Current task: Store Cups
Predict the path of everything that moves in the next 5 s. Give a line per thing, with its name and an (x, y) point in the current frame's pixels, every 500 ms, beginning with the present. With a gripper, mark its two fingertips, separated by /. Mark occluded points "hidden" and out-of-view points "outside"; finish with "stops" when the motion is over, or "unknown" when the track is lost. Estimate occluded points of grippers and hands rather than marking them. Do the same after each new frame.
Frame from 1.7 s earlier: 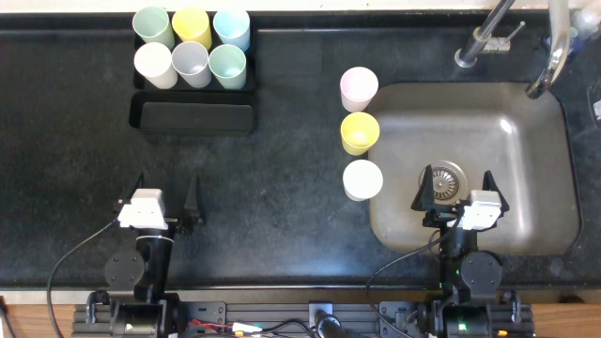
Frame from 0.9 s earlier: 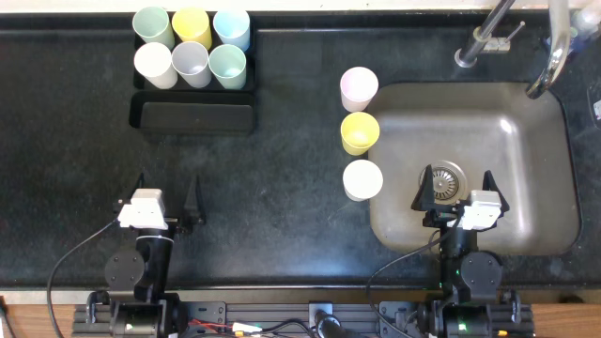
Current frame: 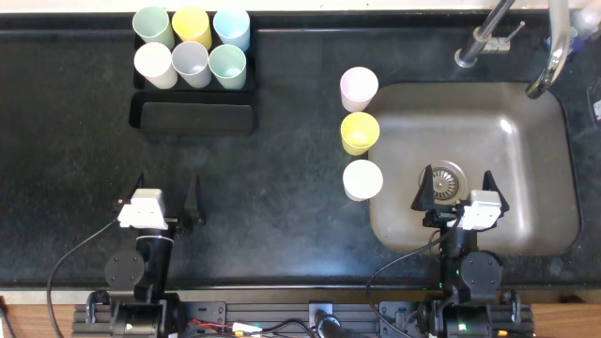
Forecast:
pink cup: (359, 88) (359, 88) (359, 88) (359, 88) (359, 88) (359, 88) (359, 88) (359, 88) (356, 88) (347, 81) (293, 84)
robot's left gripper: (143, 173)/(192, 175) (143, 173)/(192, 175) (144, 173)/(193, 175) (161, 76)/(206, 68) (318, 41)/(365, 44) (307, 57)/(353, 53) (307, 75)/(351, 71) (307, 84)/(351, 80) (310, 90)/(350, 86) (335, 80)/(336, 80) (204, 46)/(205, 45)

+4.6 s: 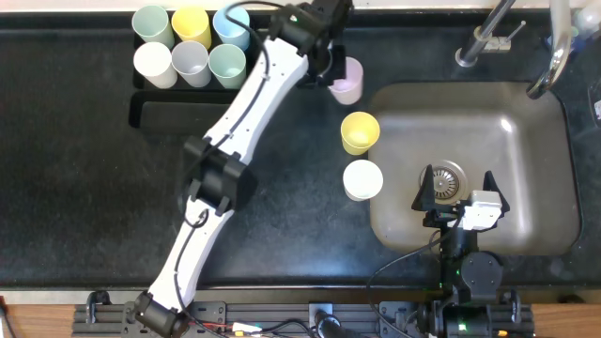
pink cup: (346, 80) (280, 85) (215, 90) (149, 95) (152, 99) stops
robot's left gripper: (328, 78)/(329, 78) (175, 56)/(176, 55) (124, 110)/(125, 109) (135, 111)/(135, 110) (139, 114)/(139, 113) (142, 117)/(143, 116) (133, 136)/(153, 98) (178, 81)/(217, 48) (307, 123)/(352, 108) (313, 139)/(356, 124) (331, 137)/(339, 134)

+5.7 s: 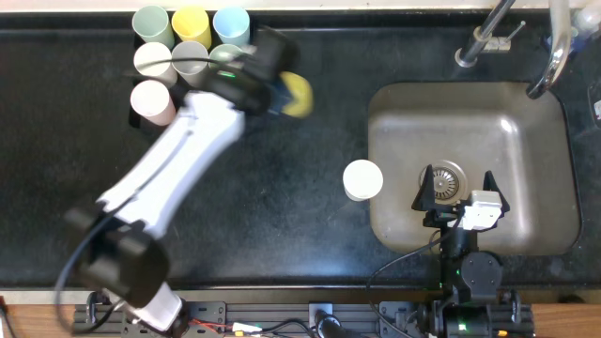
yellow cup: (292, 95) (205, 90) (190, 94) (192, 98) stops
robot's left gripper: (260, 100)/(260, 100) (171, 101)/(172, 101) (174, 108)/(174, 107) (178, 113)/(179, 113) (169, 130)/(190, 98) (124, 136)/(165, 99) (118, 163)/(169, 154) (145, 175)/(192, 173) stops

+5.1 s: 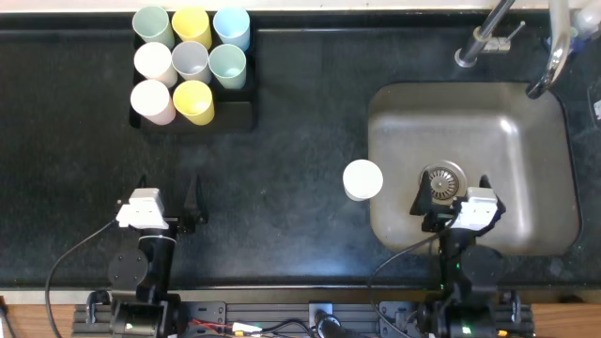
white cup: (362, 180) (362, 180) (362, 180) (362, 180) (366, 179) (348, 131) (306, 118) (265, 106) (231, 98) (233, 106) (235, 109)
robot's right gripper: (430, 177)/(483, 181) (417, 186)/(472, 177) (382, 185)/(426, 167) (376, 181)/(416, 162) (387, 173)/(387, 173) (372, 124)/(372, 124) (273, 61)/(273, 61) (253, 82)/(253, 82) (249, 85)/(249, 85) (251, 97)/(251, 97) (253, 98)/(253, 98)

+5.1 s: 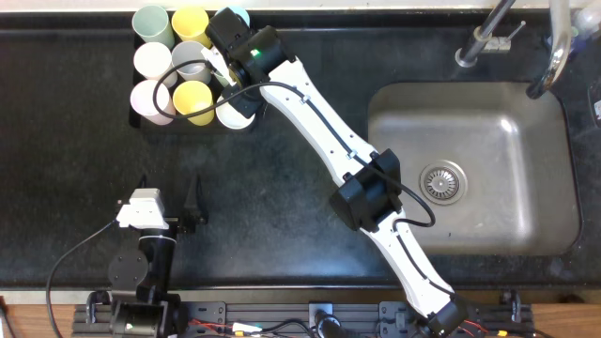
robot's right gripper: (253, 98)/(253, 98) (238, 113)/(266, 78) (251, 68)/(290, 37) (427, 89)/(494, 84) (443, 128)/(500, 141) (436, 155)/(487, 168) (463, 166)/(512, 187) (463, 166)/(513, 187) (425, 168)/(474, 173) (420, 169)/(469, 172) (420, 169)/(469, 172)

